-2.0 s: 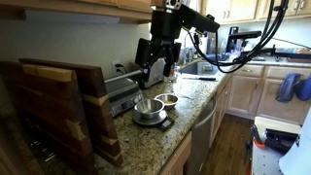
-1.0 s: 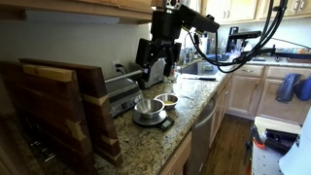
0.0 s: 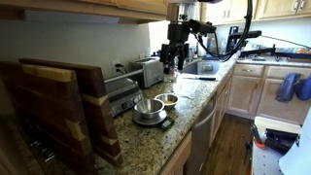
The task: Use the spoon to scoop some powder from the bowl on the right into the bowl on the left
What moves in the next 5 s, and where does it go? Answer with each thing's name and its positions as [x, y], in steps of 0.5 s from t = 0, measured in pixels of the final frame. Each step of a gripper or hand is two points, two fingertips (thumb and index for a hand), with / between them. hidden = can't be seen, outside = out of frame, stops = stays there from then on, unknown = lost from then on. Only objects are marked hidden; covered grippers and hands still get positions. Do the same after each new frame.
gripper: [179, 69]/[167, 74] [179, 71]/[168, 75] [186, 67]/[175, 71] [190, 73]/[182, 78] [189, 78]/[181, 83] [188, 79]/[181, 83] [186, 81]/[180, 86] [184, 86]/[178, 91] [181, 90]/[175, 95] [180, 93]/[177, 96] [181, 93]/[180, 94]

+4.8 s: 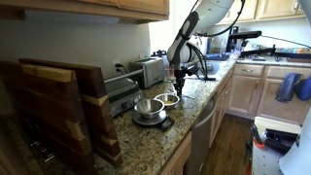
metal spoon: [181, 94] [182, 93] [182, 89] [183, 84] [182, 85] [182, 86] [182, 86] [180, 88] [178, 91] [175, 90] [173, 90]
gripper: [181, 93]/[179, 95] [181, 93]/[180, 94] [180, 91]/[180, 91] [182, 84]/[182, 84] [182, 85]/[182, 85] [183, 86]/[183, 87] [183, 86]/[183, 87] [181, 88]/[182, 89] [179, 91]/[179, 92] [174, 91]/[175, 91] [173, 87]/[174, 87]

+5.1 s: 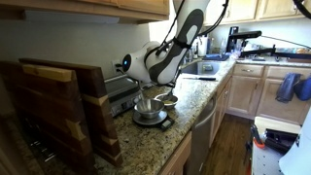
metal spoon: [173, 89] [173, 92] [173, 94] [174, 95] [174, 95] [173, 96] [173, 95] [173, 95] [173, 93] [170, 90] [165, 90]
scoop of yellow powder: [168, 103] [168, 103] [167, 103] [167, 103] [166, 103] [166, 102] [165, 102] [165, 100] [164, 98] [161, 95] [156, 95]
gripper: [173, 86]/[173, 87] [173, 87]/[174, 87] [173, 90]/[174, 90] [174, 96]/[174, 96] [174, 97]/[175, 97] [173, 97]/[174, 97] [173, 97]/[174, 97] [173, 93]/[174, 93] [173, 93]/[174, 93] [172, 89]/[173, 90] [167, 88]/[168, 89]

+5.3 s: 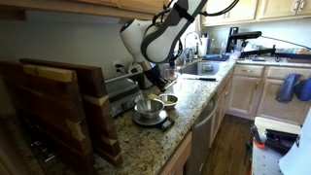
metal spoon: [161, 91] [154, 94] [154, 94] [154, 94] [155, 94] [155, 95] hidden hidden [168, 77] [176, 77] [179, 82]
scoop of yellow powder: [153, 97] [147, 100] [147, 100] [147, 100] [147, 102] [149, 110] hidden hidden [150, 111] stops
person's hand: outside outside outside outside outside outside outside outside outside [294, 52]/[293, 56] [286, 53]/[285, 57]
gripper: [163, 90]/[163, 91] [156, 92]/[156, 92] [154, 90]/[155, 90] [154, 89]/[155, 90] [155, 88]/[156, 89] [155, 85]/[156, 86] [159, 79]/[159, 80] [162, 78]/[163, 79] [168, 75]/[168, 76] [180, 73]/[180, 74] [182, 81]/[182, 81]

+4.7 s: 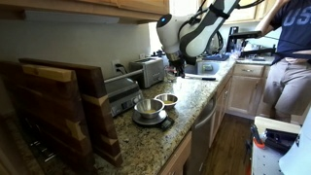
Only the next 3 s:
metal spoon: [180, 78] [178, 87] [176, 93] [175, 95] stops
person's hand: [294, 52]/[293, 56] [280, 54]/[277, 58] [274, 54]/[271, 58] outside outside outside outside
gripper: [183, 76]/[183, 77] [180, 85]/[179, 86] [174, 93]/[174, 94] [174, 94]/[174, 95] [174, 92]/[172, 96] [175, 81]/[172, 89] [169, 79]/[167, 88]

